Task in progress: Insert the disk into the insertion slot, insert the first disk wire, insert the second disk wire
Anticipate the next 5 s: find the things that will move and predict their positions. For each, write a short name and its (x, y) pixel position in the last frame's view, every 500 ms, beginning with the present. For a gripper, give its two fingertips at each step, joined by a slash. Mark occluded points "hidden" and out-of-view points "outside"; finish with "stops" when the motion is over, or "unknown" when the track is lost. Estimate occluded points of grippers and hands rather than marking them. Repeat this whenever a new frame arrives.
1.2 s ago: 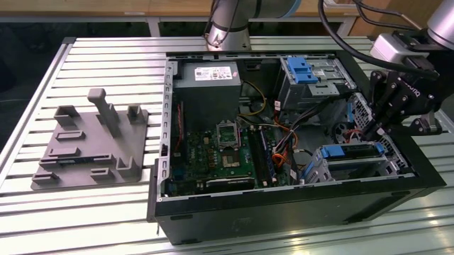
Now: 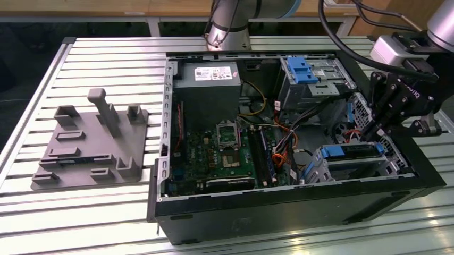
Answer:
gripper: (367, 137)/(369, 140) (367, 138)/(369, 141) (367, 140)/(369, 143) (367, 141)/(369, 144) (366, 142)/(368, 145) (366, 142)/(368, 145) (365, 143)/(367, 146) (365, 143)/(367, 146) (364, 144)/(366, 147) (363, 145)/(365, 148) (361, 141)/(368, 152)

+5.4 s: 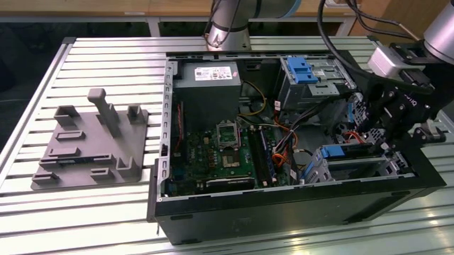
gripper: (362, 134)/(373, 152) (366, 126)/(380, 147) (367, 125)/(381, 146) (367, 125)/(381, 146) (367, 125)/(381, 146) (365, 122)/(378, 141) (363, 120)/(377, 138) (363, 119)/(378, 136) (362, 117)/(378, 132) (363, 117)/(380, 131) (365, 117)/(379, 126)

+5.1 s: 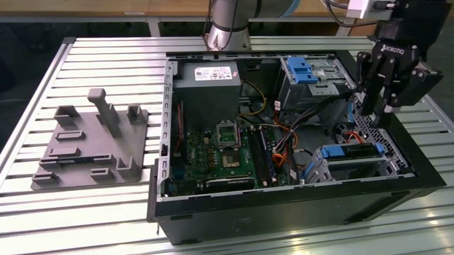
gripper: (365, 116)/(379, 125) (360, 111)/(374, 119) (351, 111)/(364, 119) (346, 112)/(358, 119) (345, 114)/(358, 121) (343, 115)/(356, 122) (344, 116)/(358, 123) (343, 117)/(356, 125) (342, 119)/(356, 127) stops

